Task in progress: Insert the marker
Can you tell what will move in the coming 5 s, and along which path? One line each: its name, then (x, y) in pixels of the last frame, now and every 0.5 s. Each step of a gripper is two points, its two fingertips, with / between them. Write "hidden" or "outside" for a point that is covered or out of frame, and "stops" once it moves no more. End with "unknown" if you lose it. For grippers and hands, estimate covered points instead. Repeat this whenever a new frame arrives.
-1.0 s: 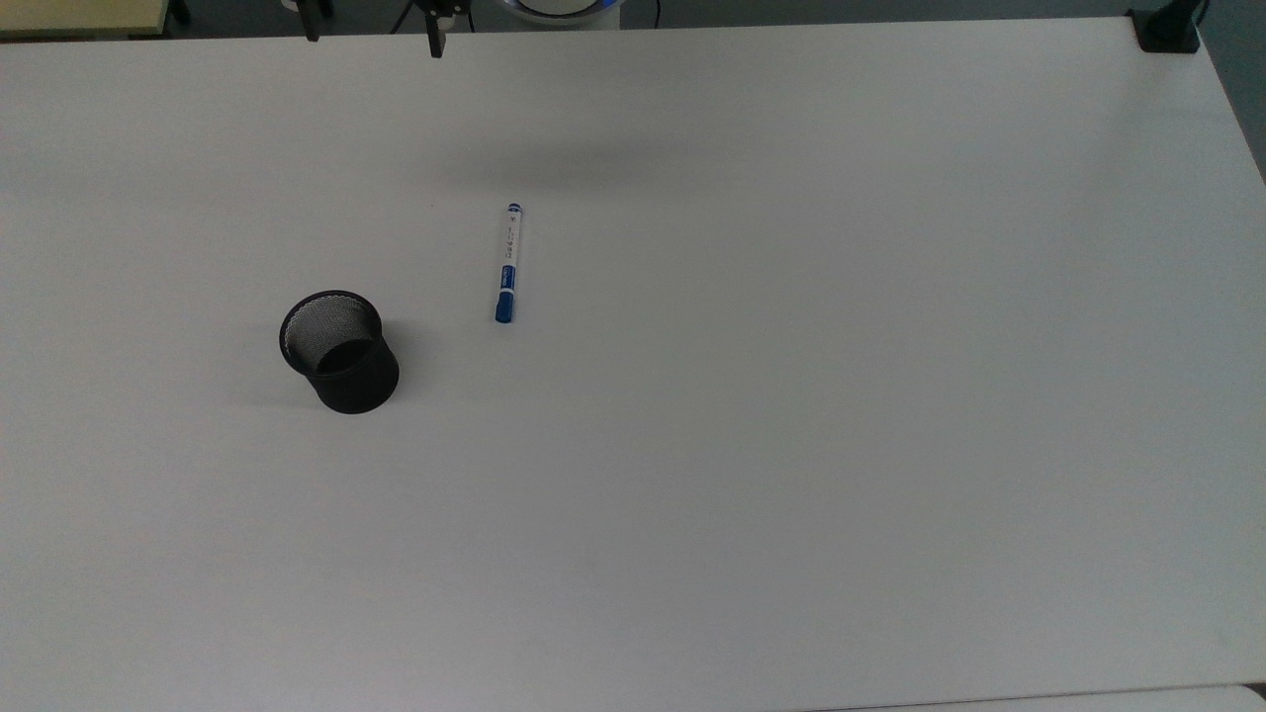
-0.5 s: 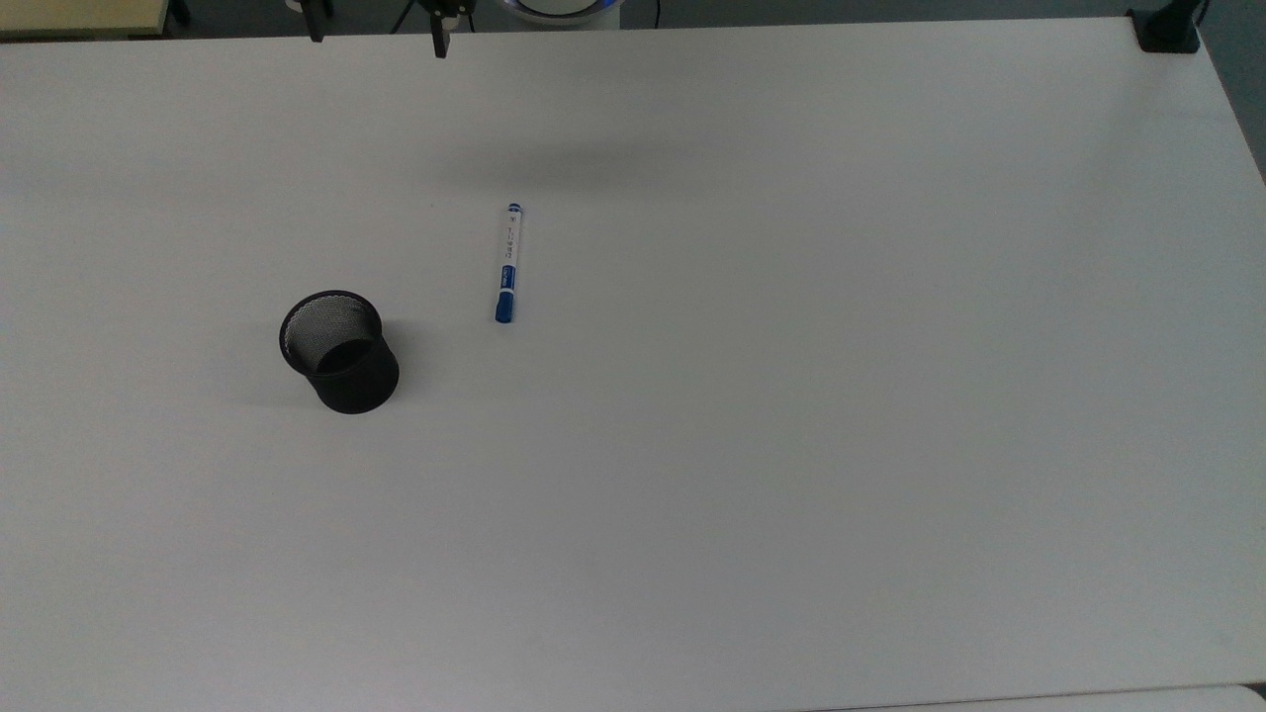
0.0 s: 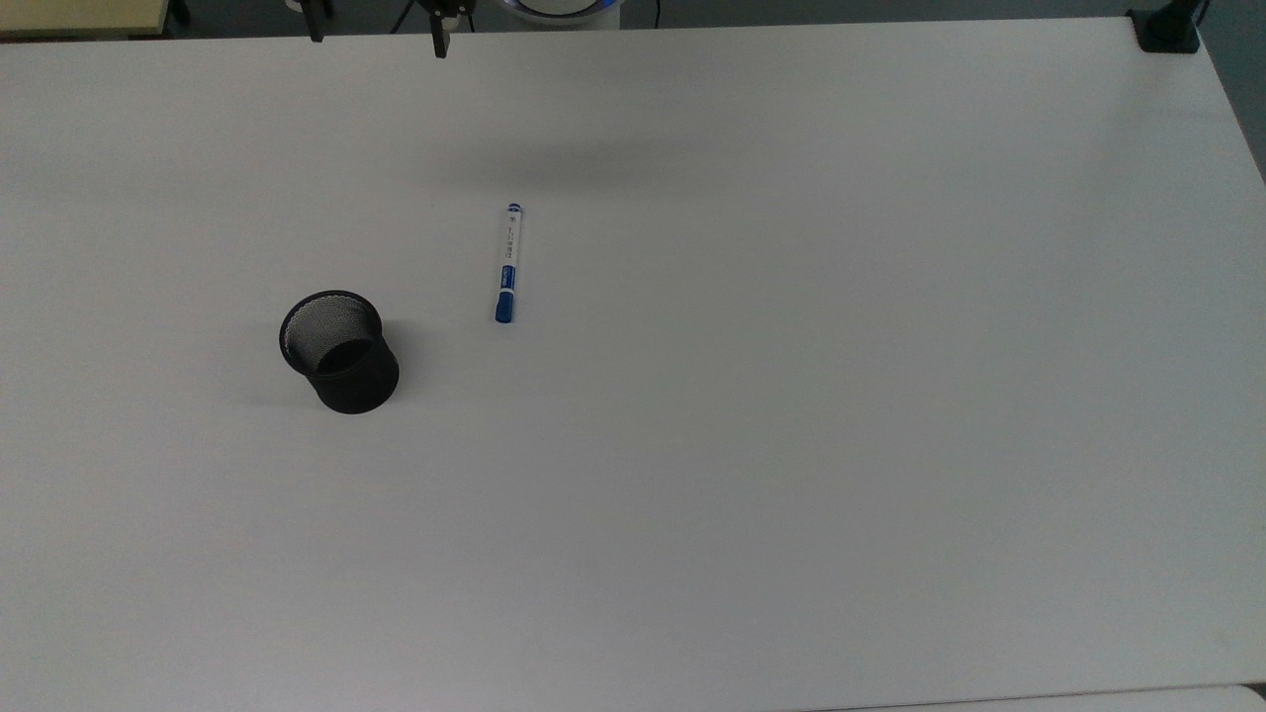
blue and white marker: (508, 263) (508, 263) (508, 263) (508, 263) (508, 263) (478, 246) (393, 236) (306, 284) (285, 337) (305, 343) (324, 349)
gripper: (325, 39)/(436, 53) (334, 47)/(444, 39) (415, 163)/(511, 156) (463, 284)/(540, 287) (480, 320)/(531, 323) (477, 318)/(495, 320) (357, 263)/(378, 267) (252, 306)/(273, 312) (234, 364)/(254, 370) (266, 367)/(285, 373) (268, 364)/(299, 373)

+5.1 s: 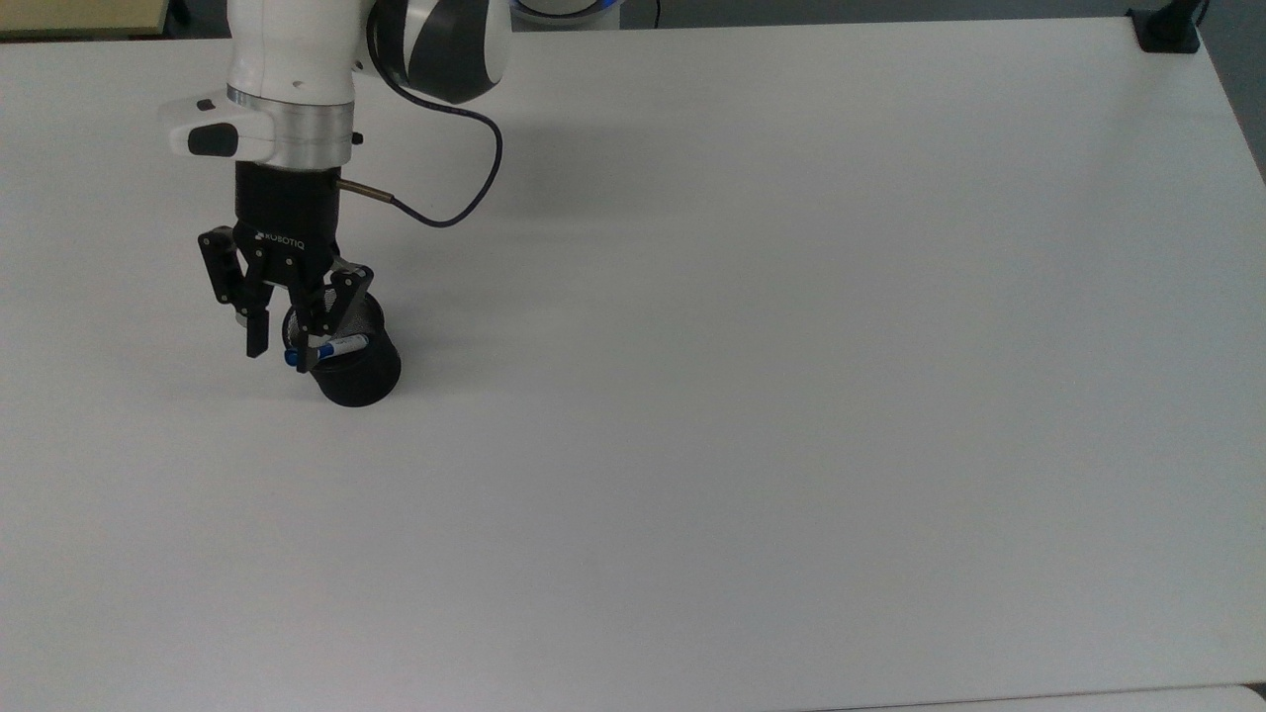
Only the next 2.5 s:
gripper: (263, 361)/(302, 372) (221, 324)/(307, 350) (199, 239)/(298, 267) (254, 113)/(354, 136) (288, 18)/(389, 37) (323, 31)/(434, 39)

